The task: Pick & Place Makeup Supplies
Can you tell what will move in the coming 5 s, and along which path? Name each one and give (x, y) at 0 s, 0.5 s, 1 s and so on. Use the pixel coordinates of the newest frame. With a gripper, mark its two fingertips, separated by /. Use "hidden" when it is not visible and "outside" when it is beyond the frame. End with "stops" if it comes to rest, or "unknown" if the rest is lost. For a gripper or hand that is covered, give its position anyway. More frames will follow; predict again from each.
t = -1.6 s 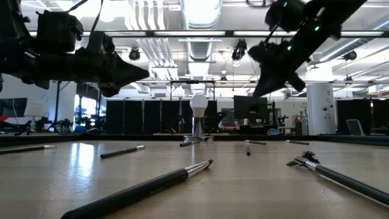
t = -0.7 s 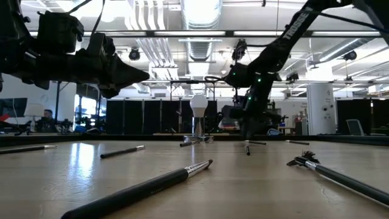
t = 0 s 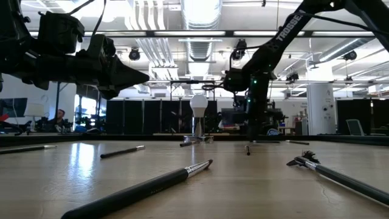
slim black makeup brush: (265, 142) (274, 116) (283, 90) (293, 59) (313, 30) hidden hidden hidden hidden hidden hidden
robot's right gripper: (251, 142)/(251, 142) (258, 131)/(258, 131) (259, 84)/(259, 84) (264, 47)/(264, 47) (277, 15)/(277, 15) outside (382, 0)/(382, 0) outside outside outside (365, 15)/(365, 15)

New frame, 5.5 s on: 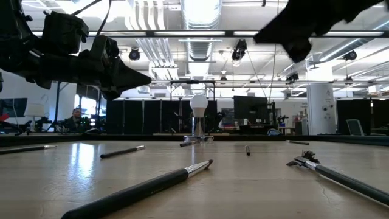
slim black makeup brush: (298, 142) (298, 142) (298, 142) (298, 142) (298, 142) (298, 142) (294, 142) (255, 105) (215, 26) (184, 8) (182, 9)
robot's left gripper: (150, 80)/(150, 80) (149, 82)/(149, 82) (150, 83)/(150, 83) (150, 83)/(150, 83) (150, 83)/(150, 83) (150, 83)/(150, 83) (149, 88)/(149, 88) (157, 76)/(158, 72) (174, 34)/(173, 26) (180, 15)/(179, 7) (179, 7)/(179, 5)
robot's right gripper: (255, 40)/(255, 40) (252, 85)/(252, 85) (283, 115)/(287, 116) (303, 133)/(308, 134) (304, 139)/(309, 140) (301, 147)/(305, 147) (303, 144)/(303, 144) (264, 109)/(264, 109) (219, 35)/(219, 35) (185, 14)/(186, 15) (184, 14)/(184, 14)

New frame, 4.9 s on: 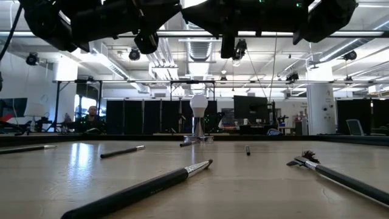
slim black makeup brush: (182, 7) (183, 18) (183, 29) (191, 37) (226, 29) (247, 24) hidden hidden hidden hidden hidden
robot's left gripper: (179, 9)/(178, 3) (181, 21)/(181, 21) (182, 40)/(182, 40) (183, 38)/(183, 38) (181, 46)/(181, 42) (179, 52)/(179, 45) (179, 53)/(179, 46) (179, 53)/(179, 47) stops
robot's right gripper: (184, 14)/(184, 14) (189, 29)/(190, 31) (189, 19)/(194, 31) (168, 16)/(172, 24) (185, 15)/(185, 16) outside outside outside outside outside outside

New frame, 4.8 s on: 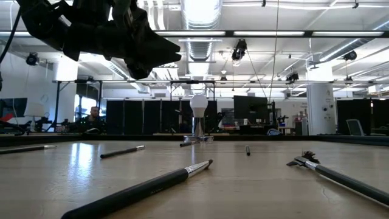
black makeup brush with silver ferrule: (123, 151) (123, 151) (123, 151) (123, 151) (123, 151) (123, 151) (115, 142) (137, 105) (156, 71) (167, 53) (167, 58)
robot's left gripper: (178, 56)/(178, 50) (178, 58)/(179, 54) (176, 65)/(176, 65) (148, 112)/(148, 112) (140, 133)/(148, 130) (139, 147)/(147, 146) (139, 141)/(139, 141) (161, 95)/(161, 95) (178, 46)/(178, 46) (184, 24)/(184, 24) (184, 23)/(184, 23)
robot's right gripper: outside outside (315, 18)/(315, 18) (256, 42)/(256, 42) (261, 49)/(261, 49) (265, 45)/(265, 45) (265, 45)/(265, 45) (265, 45)/(265, 45) (247, 39)/(247, 39) (197, 28)/(199, 40) (177, 33)/(180, 43)

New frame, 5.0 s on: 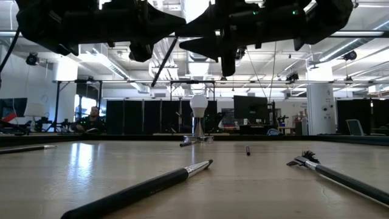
black makeup brush with silver ferrule: (167, 58) (167, 63) (206, 53) (293, 27) hidden hidden hidden hidden hidden hidden hidden
robot's left gripper: (184, 23)/(184, 23) (184, 24)/(184, 24) (179, 31)/(179, 26) (173, 47)/(173, 43) (172, 50)/(172, 45) (172, 51)/(172, 46) (171, 56)/(172, 51) (169, 75)/(170, 71) (180, 96)/(180, 96) (207, 106)/(219, 102) (221, 125)/(242, 122)
robot's right gripper: (177, 33)/(180, 43) (176, 35)/(176, 36) (198, 19)/(198, 20) (268, 1)/(268, 1) outside outside outside outside outside (318, 19)/(318, 19) (325, 35)/(325, 35)

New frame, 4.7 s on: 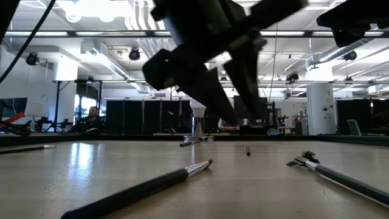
black makeup brush with silver ferrule: (139, 190) (139, 192) (139, 194) (139, 196) (95, 156) (161, 85) (204, 72) (203, 62) (203, 52) (226, 39) (263, 24)
robot's left gripper: (229, 114)/(247, 109) (210, 128)/(232, 124) (190, 137)/(213, 135) (181, 160)/(195, 159) (171, 117)/(171, 117) (194, 62)/(194, 62) (208, 49)/(208, 49) (213, 22)/(213, 22) (207, 15)/(207, 15) (188, 23)/(188, 19) (160, 40)/(160, 36)
robot's right gripper: (318, 21)/(318, 21) (326, 37)/(326, 37) (326, 36)/(326, 36) (326, 36)/(326, 36) (325, 36)/(325, 36) (311, 34)/(311, 34) (275, 35)/(274, 37) (229, 32)/(230, 44) (201, 31)/(202, 39) (203, 23)/(203, 24) (249, 13)/(250, 14)

